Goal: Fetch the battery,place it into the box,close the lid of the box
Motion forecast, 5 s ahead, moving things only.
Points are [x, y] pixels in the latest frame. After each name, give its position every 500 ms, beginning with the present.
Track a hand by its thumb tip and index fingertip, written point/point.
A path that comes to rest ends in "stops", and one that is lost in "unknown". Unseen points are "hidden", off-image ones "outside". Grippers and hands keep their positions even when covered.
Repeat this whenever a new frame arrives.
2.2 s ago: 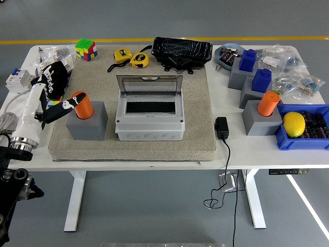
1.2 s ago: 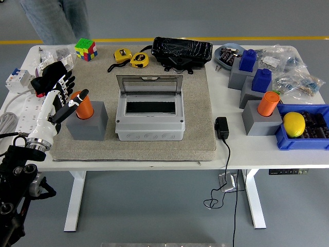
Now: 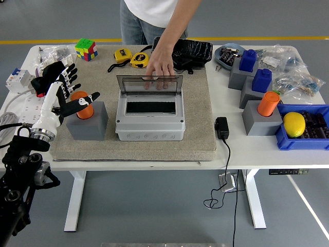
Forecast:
left robot hand: [99, 94]/[74, 65] [100, 93]/[77, 68] [102, 95]/[85, 75] [103, 95]/[88, 77] [104, 98]/[88, 77] [104, 101]/[86, 76] [104, 101]/[87, 78] [105, 104]/[88, 84] [105, 104]/[93, 96] [105, 104]/[94, 102] [102, 102]/[91, 103]
human hand on the left: outside [123, 10]/[123, 12] [118, 13]/[119, 15] stops

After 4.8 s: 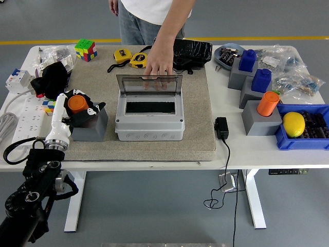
orange cylindrical battery: [80, 108] [77, 107] [76, 107] [78, 104] [86, 88] [104, 77] [131, 98] [150, 101] [165, 105] [168, 102] [164, 102]
left robot hand: [105, 104]/[93, 104] [99, 99]/[88, 102] [100, 97]/[88, 100] [101, 93]/[89, 97] [113, 85]/[99, 84] [133, 85]/[120, 75] [156, 109]/[144, 94] [171, 115]/[163, 96] [187, 118]/[179, 100] [190, 115]/[180, 100] [186, 114]/[176, 100]

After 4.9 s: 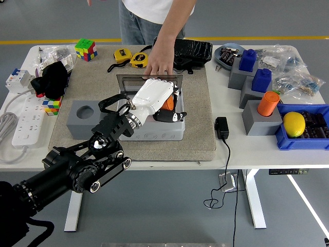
orange cylindrical battery: [164, 102] [163, 104] [160, 106] [153, 106] [145, 106] [143, 107] [146, 106] [153, 109] [159, 115] stops
left robot hand: [186, 114]/[176, 99] [185, 116]/[175, 101] [185, 118]/[172, 103] [190, 116]/[173, 97] [196, 97]/[181, 66] [189, 76]/[172, 40] [177, 64]/[159, 30] [171, 61]/[152, 30] [171, 70]/[152, 41] [170, 83]/[152, 58] [165, 82]/[148, 58]
human hand on the right: [150, 77]/[145, 88] [150, 77]/[145, 88] [150, 77]/[145, 88] [150, 77]/[145, 88] [150, 77]/[145, 88] [179, 81]/[173, 91] [175, 91]/[169, 102] [174, 86]/[170, 96] [169, 67]/[164, 74] [150, 75]/[147, 85] [149, 77]/[147, 87]

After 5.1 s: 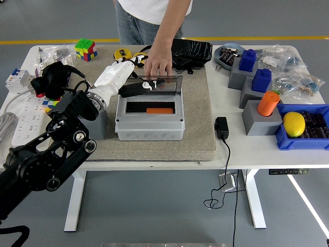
left robot hand: [164, 81]/[148, 57] [163, 85]/[147, 63] [162, 94]/[146, 81] [160, 91]/[140, 85] [136, 61]/[116, 48] [81, 50]/[48, 15] [38, 54]/[0, 27] [34, 68]/[0, 41] [35, 76]/[0, 50] [36, 78]/[0, 52] [38, 74]/[1, 48]
human hand on the right: [149, 77]/[147, 87] [149, 77]/[147, 88] [148, 77]/[147, 88] [148, 76]/[147, 88] [140, 64]/[150, 78] outside outside outside outside outside outside

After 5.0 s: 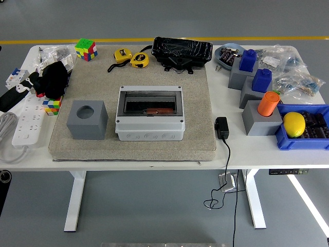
left robot hand: [38, 74]/[1, 48] [38, 73]/[1, 47] [37, 73]/[1, 47] [39, 72]/[2, 46] [40, 70]/[4, 44] stops

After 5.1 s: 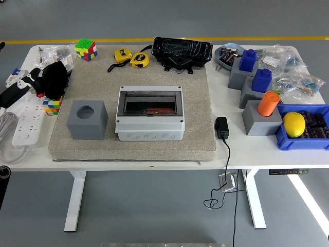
orange cylindrical battery: [159, 115] [159, 115] [159, 115] [159, 115] [159, 115] [159, 115] [157, 114] [131, 110] [90, 105] [82, 104] [82, 104]
gray box cover with transparent hinged lid: [150, 109] [150, 109] [150, 109] [150, 109] [146, 44] [135, 2] [114, 2] hidden hidden [145, 50] [152, 103]
left robot hand: [39, 69]/[4, 43] [13, 57]/[2, 39] [6, 69]/[3, 54] outside outside outside outside outside outside outside outside
human hand on the left: outside outside [52, 10]/[53, 16] [111, 52]/[99, 68] [123, 33]/[119, 45] outside outside outside outside [110, 51]/[125, 56] [119, 85]/[117, 114]
human hand on the right: outside outside outside [160, 89]/[185, 108] [174, 37]/[178, 51] [172, 1]/[163, 9] [163, 63]/[156, 73] [138, 103]/[133, 118] [98, 98]/[93, 118] [166, 18]/[179, 58] [172, 77]/[188, 110]

